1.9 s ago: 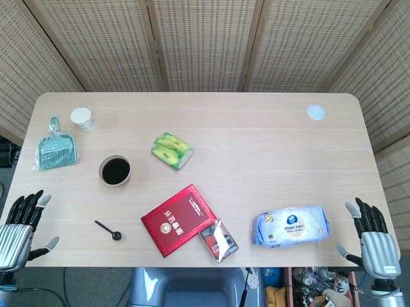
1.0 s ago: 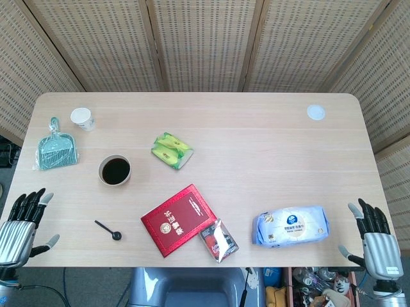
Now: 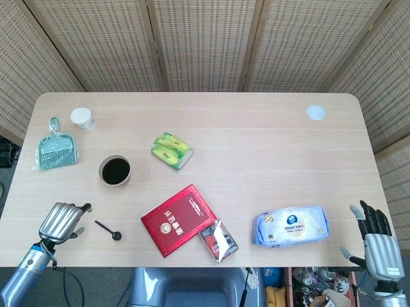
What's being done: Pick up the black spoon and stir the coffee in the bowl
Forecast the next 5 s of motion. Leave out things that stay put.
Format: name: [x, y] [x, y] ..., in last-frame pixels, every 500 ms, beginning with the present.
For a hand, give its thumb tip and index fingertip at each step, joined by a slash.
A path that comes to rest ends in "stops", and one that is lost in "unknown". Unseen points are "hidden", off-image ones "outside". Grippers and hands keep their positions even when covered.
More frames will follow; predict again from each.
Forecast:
black spoon: [110, 231] [110, 231] [110, 231] [110, 230] [110, 230] [111, 228] [112, 227] [110, 227] [106, 221] [96, 203] [90, 179]
left robot hand: [83, 228]/[90, 209] [91, 228]/[96, 214] [97, 224]/[101, 215] [96, 224]/[100, 217] [97, 224]/[100, 217] [98, 222]/[101, 216] [98, 223]/[101, 216] [95, 224]/[99, 219] [89, 218]/[92, 212] [79, 198]/[83, 191] [83, 174]/[86, 168]

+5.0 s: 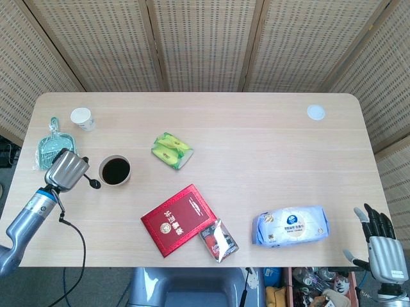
black spoon: [90, 179] [99, 168] [111, 165] [119, 166] [116, 165] [113, 168] [119, 167] [112, 165] [116, 168] [118, 164] [113, 168]
left robot hand: [83, 174]/[86, 168] [95, 165]/[99, 160] [109, 161]/[113, 157] [117, 162]/[122, 157] [114, 160]/[119, 155] [110, 164]/[114, 160] [117, 163]/[122, 159] [108, 161]/[113, 156] [112, 164]/[118, 159] [115, 160]/[120, 155] [109, 164]/[114, 159]
right robot hand: [344, 250]/[355, 208] [346, 251]/[357, 209] [347, 250]/[359, 209] [349, 251]/[361, 210] [349, 250]/[361, 209] [347, 249]/[360, 208] [350, 250]/[362, 209] stops

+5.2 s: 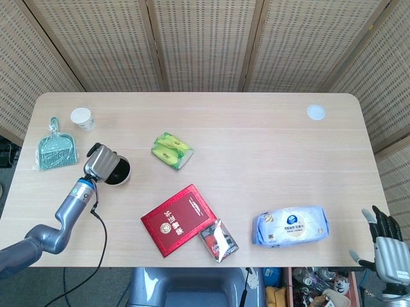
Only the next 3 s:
left robot hand: [107, 166]/[112, 161] [110, 164]/[115, 159] [107, 162]/[112, 156] [107, 161]/[113, 155] [108, 162]/[115, 150] [102, 168]/[110, 142] [92, 176]/[101, 140]

